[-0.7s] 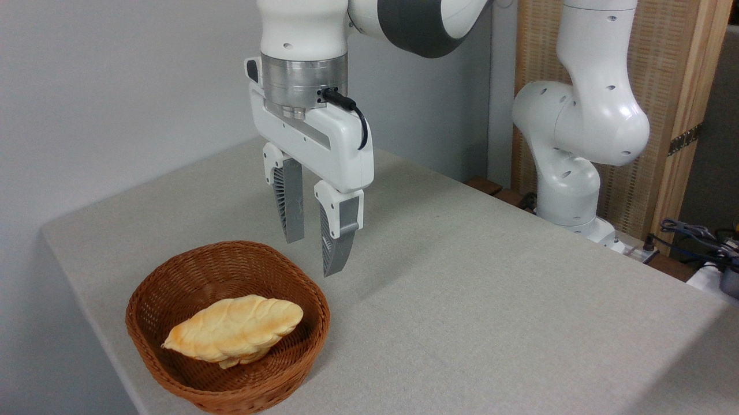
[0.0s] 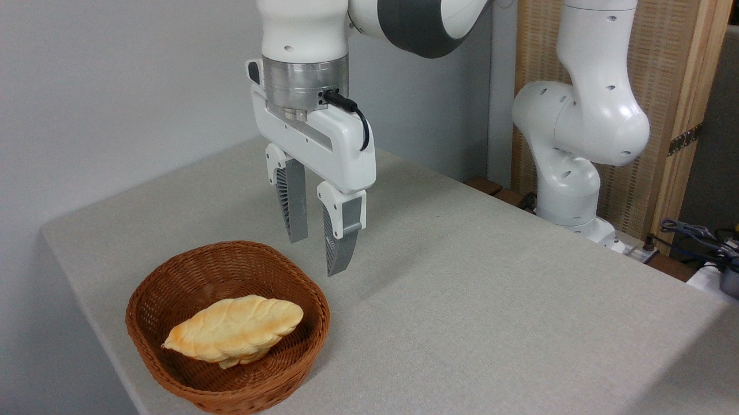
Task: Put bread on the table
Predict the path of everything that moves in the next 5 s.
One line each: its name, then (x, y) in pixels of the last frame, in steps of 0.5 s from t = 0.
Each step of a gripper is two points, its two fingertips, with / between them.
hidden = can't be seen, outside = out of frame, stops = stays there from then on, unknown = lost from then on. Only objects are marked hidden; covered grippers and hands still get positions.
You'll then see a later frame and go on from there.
long braided bread loaf: (234, 327) (234, 327) (234, 327) (234, 327) (230, 327) (224, 327) (229, 322) (238, 308) (248, 294) (300, 267) (344, 253)
robot gripper: (299, 240)/(335, 273) (293, 246)/(328, 279) (287, 251)/(321, 286) (274, 265)/(306, 301) (248, 302)/(274, 337) (245, 316)/(264, 342) (249, 311)/(265, 330) (258, 292)/(275, 308) (267, 272)/(285, 287) (317, 240)/(335, 253) (358, 225)/(377, 238)

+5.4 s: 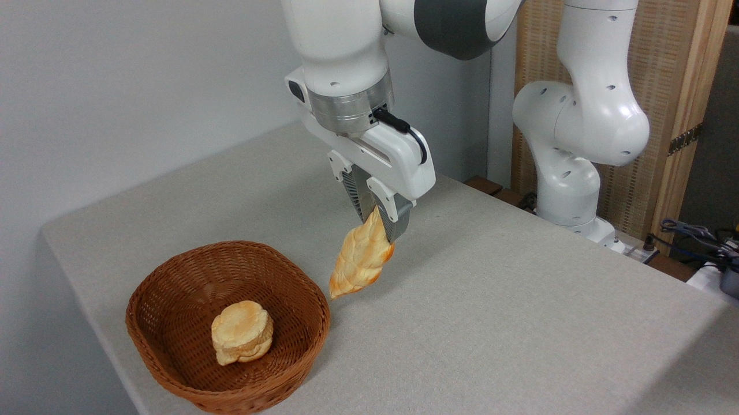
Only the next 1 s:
long braided bread loaf: (361, 255) (420, 290) (419, 290)
robot gripper: (373, 227)/(393, 240) (361, 218)/(404, 249) (330, 230)/(371, 265)

